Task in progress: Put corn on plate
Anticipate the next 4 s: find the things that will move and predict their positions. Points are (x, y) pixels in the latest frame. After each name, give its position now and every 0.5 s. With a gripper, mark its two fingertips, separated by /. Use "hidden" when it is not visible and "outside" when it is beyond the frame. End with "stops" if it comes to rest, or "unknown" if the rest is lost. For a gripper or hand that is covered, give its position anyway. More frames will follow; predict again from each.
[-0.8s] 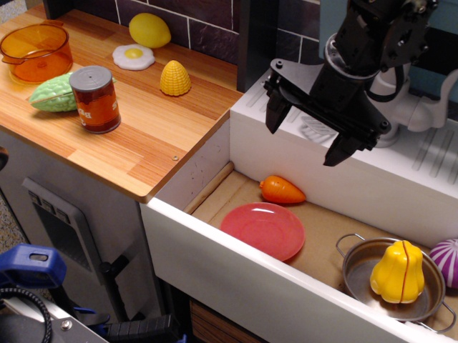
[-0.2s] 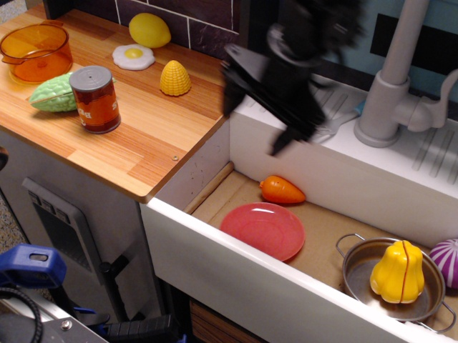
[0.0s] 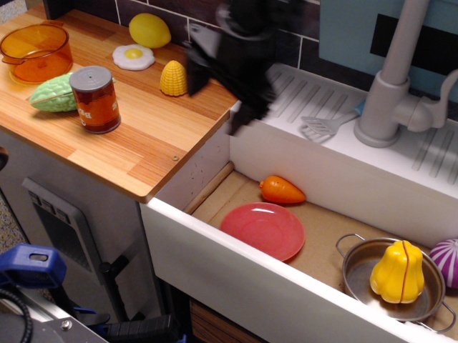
yellow toy corn: (175, 79) (175, 79) (175, 79) (175, 79) (175, 79) (175, 79) (170, 79) (186, 60) (231, 107)
black robot gripper: (191, 96)/(232, 134) (143, 56)/(181, 90) (152, 51)/(186, 81) (157, 56)/(191, 83) (162, 61)/(196, 85) (161, 70)/(197, 92) (157, 81)/(182, 95) (172, 61)/(200, 77) (216, 105)/(246, 125)

